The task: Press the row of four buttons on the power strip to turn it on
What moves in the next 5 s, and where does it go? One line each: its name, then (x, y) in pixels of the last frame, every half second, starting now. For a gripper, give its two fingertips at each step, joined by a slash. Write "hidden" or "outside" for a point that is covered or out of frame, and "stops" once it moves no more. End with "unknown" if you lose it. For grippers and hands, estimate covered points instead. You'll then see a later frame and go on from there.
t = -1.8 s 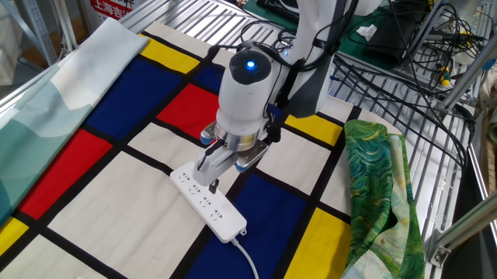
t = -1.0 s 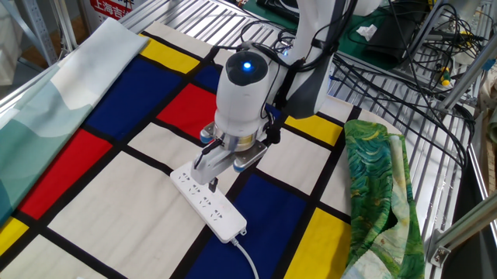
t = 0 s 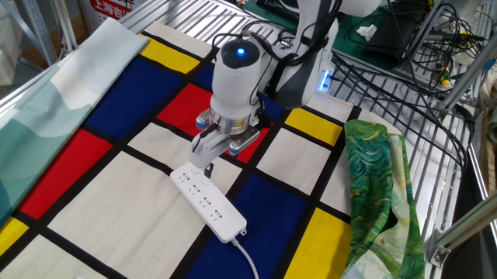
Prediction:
gripper: (233, 158)/(211, 176) (233, 159)/(211, 177) (233, 160)/(211, 178) (233, 160)/(211, 178) (232, 162)/(210, 179) (232, 163)/(210, 181) (232, 163)/(210, 181) (231, 164)/(209, 182) (231, 164)/(208, 182) stops

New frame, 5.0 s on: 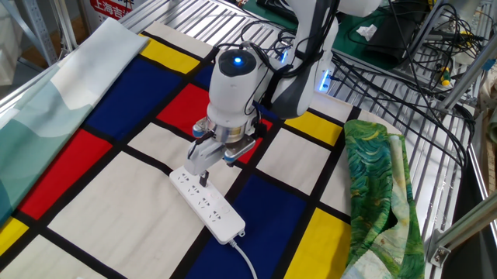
gripper: (229, 167)/(206, 184) (232, 166)/(209, 183) (231, 166)/(208, 184) (231, 167)/(208, 184) (234, 161)/(211, 179) (235, 159)/(212, 177) (234, 158)/(211, 176) (230, 155)/(207, 173) (227, 155)/(204, 173) stops

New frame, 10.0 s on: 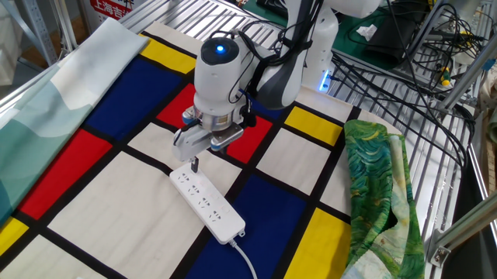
gripper: (223, 155)/(198, 171) (223, 155)/(198, 171) (222, 157)/(197, 173) (221, 158)/(197, 173) (225, 153)/(201, 169) (225, 150)/(203, 168) (224, 146)/(205, 168) (222, 141)/(209, 166) (219, 136)/(214, 162) (217, 132)/(217, 159) (213, 124)/(221, 152)

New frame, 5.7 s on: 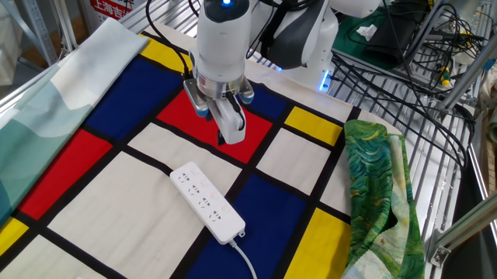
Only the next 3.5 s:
gripper: (212, 123)/(222, 150) (212, 123)/(222, 150) (212, 123)/(222, 150) (215, 132)/(215, 132) (214, 130)/(214, 130) (212, 122)/(212, 122) stops

